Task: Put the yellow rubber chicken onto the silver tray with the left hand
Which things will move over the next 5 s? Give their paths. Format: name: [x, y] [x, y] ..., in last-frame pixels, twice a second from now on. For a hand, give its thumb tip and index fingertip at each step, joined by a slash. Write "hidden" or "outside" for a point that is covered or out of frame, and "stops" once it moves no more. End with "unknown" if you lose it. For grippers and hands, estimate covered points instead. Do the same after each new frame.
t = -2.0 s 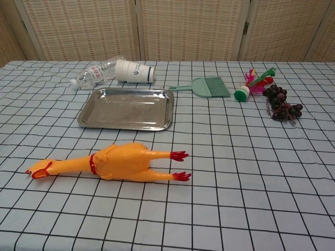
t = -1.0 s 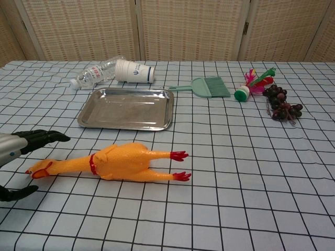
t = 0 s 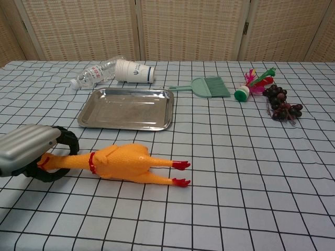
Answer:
yellow rubber chicken: [114, 163] [116, 162] [116, 157] [119, 146] [134, 149] [138, 145] [138, 142] [138, 142] [138, 152] [140, 154] [144, 148]
left robot hand: [69, 168]/[73, 155] [69, 164]/[72, 152] [66, 159]/[71, 145] [66, 154]/[72, 139] [79, 153]/[86, 138] [84, 150]/[89, 135] [85, 151]/[90, 135] [84, 151]/[89, 136] [80, 152]/[88, 137] [81, 152]/[89, 138] [83, 150]/[92, 135]
right robot hand: outside outside outside [315, 161]/[280, 101] [213, 168]/[181, 106] [161, 168]/[145, 111] [152, 152]/[146, 121] [155, 157]/[142, 118] [164, 178]/[138, 119] [169, 178]/[141, 118] [156, 156]/[145, 125]

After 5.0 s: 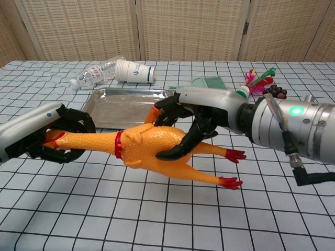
yellow rubber chicken: [144, 148] [145, 151] [141, 160] [147, 133] [157, 100] [151, 88] [149, 97] [147, 101] [142, 106] [143, 107] [146, 108]
left robot hand: [83, 150]/[92, 135] [84, 147]/[93, 133] [82, 142]/[94, 129] [92, 123]/[101, 110] [110, 95]/[114, 83] [109, 86]/[111, 75] [108, 93]/[112, 78] [107, 97]/[115, 70] [104, 109]/[116, 84] [105, 113]/[119, 92] [105, 108]/[120, 86]
right robot hand: [156, 156]/[145, 125] [165, 160]/[146, 118] [189, 168]/[155, 103] [245, 138]/[204, 72] [299, 130]/[254, 67] [311, 136]/[264, 75] [312, 136]/[265, 72] [322, 136]/[272, 68] [331, 134]/[279, 65] [334, 134]/[285, 65] [334, 131]/[289, 63]

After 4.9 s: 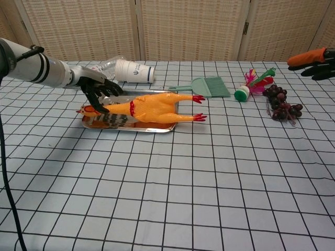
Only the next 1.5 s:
left robot hand: [108, 111]/[122, 92] [90, 94]/[108, 62] [79, 84]/[99, 44] outside
right robot hand: [334, 131]/[287, 62] [334, 132]/[295, 65] [334, 133]/[299, 66] outside

